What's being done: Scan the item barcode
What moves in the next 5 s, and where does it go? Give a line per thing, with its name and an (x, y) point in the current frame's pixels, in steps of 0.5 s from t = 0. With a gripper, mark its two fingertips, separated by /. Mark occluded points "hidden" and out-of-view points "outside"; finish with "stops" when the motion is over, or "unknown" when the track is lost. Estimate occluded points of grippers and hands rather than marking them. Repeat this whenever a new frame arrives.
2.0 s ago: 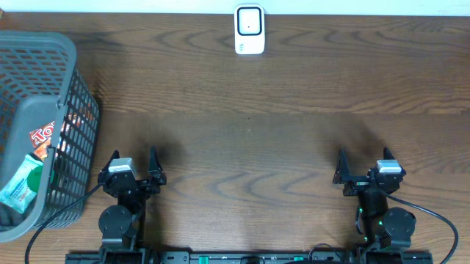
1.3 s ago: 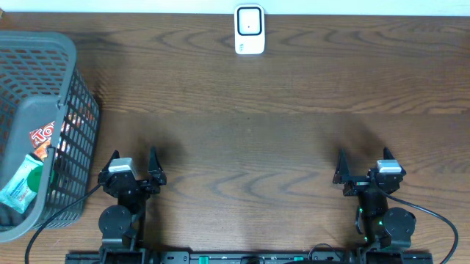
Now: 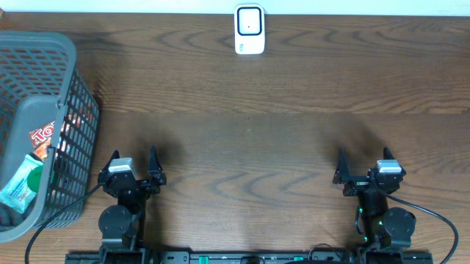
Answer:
robot's left gripper: (118, 151)/(152, 147) (120, 150)/(154, 147) (121, 150)/(155, 147) (134, 152)/(166, 151) (136, 139)/(168, 139) (173, 133)/(199, 144) (113, 116)/(153, 112) (59, 109)/(98, 88) (2, 177)/(11, 137) (18, 199)/(29, 159) (23, 197)/(35, 159)

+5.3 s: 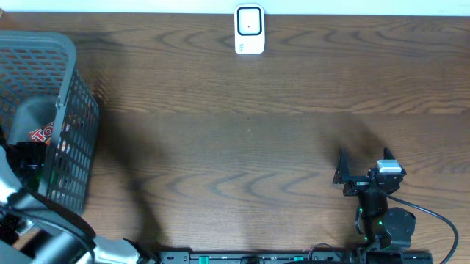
green-lidded jar: (42, 180) hidden hidden (2, 105) (95, 89) (200, 102) (238, 126) (245, 132) stops
robot's left gripper: (29, 197)/(40, 160) (45, 201)/(58, 168) (50, 199)/(61, 176) outside/(3, 118) (85, 76)/(100, 50) (200, 104)/(225, 90) (231, 134)/(254, 129) (237, 134)/(263, 130) (224, 120)/(258, 119) outside/(30, 44) outside/(7, 120)

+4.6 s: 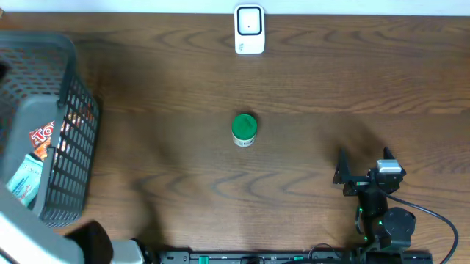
small orange packet: (48, 149) (48, 149) (48, 149) (48, 149) (48, 149) (49, 150) (46, 150) hidden (251, 83) (278, 117) (292, 145)
robot's left gripper: outside outside/(19, 124) (25, 166)/(51, 136) (22, 158)/(48, 129) (38, 165)/(63, 139) (41, 162)/(60, 142) (29, 148)/(48, 128) outside/(14, 66) (157, 66)/(184, 59) (283, 108)/(309, 114) (285, 144)/(307, 151)

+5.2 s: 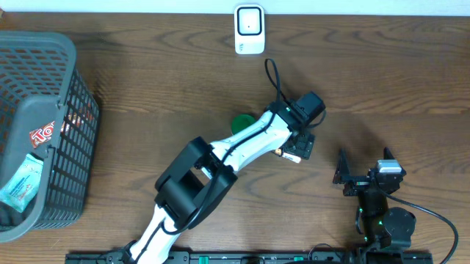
red candy bar: (61, 127) (61, 127) (61, 127) (61, 127) (61, 127) (61, 127) (61, 127) (58, 130) (53, 114) (81, 100) (152, 133)
robot's left gripper: (279, 139)/(308, 148) (162, 35)/(214, 38) outside/(6, 106) (6, 175)/(16, 132) (30, 148)/(37, 112) (41, 142)/(47, 109) (44, 141)/(50, 111) (48, 132)/(48, 131) outside (94, 75)/(95, 73) (194, 109)/(196, 109)

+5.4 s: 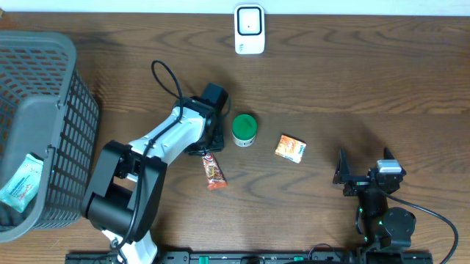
light teal wipes pack: (23, 183) (23, 183) (23, 183) (23, 183) (23, 183) (23, 183) (20, 186) (15, 199) (15, 201) (10, 167) (5, 132)
robot's left gripper: (201, 146)/(216, 144) (119, 90)/(160, 77) outside (9, 180)/(30, 146) (21, 173)/(50, 157) (19, 169)/(48, 153) (14, 186)/(44, 169) (12, 199)/(31, 186) (27, 193)/(28, 193) (13, 171)/(15, 170) (2, 117)/(3, 115)

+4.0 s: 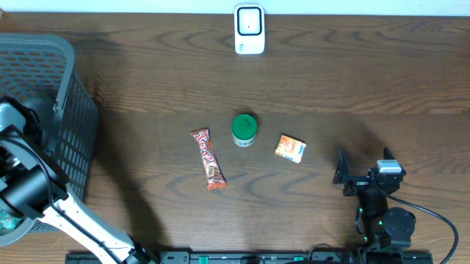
light teal wipes pack: (15, 201) (10, 167) (5, 132) (30, 96) (123, 57) (236, 39) (298, 60) (319, 104) (314, 116) (308, 120) (308, 120)
robot's left gripper: (27, 193)/(28, 193) (13, 171)/(15, 170) (2, 117)/(3, 115) (18, 92)/(19, 90) (129, 69)/(130, 68) (244, 38)/(245, 38) (309, 65)/(310, 65) (323, 111)/(324, 110) (292, 121)/(306, 114) (282, 107)/(306, 100) (173, 28)/(217, 20)

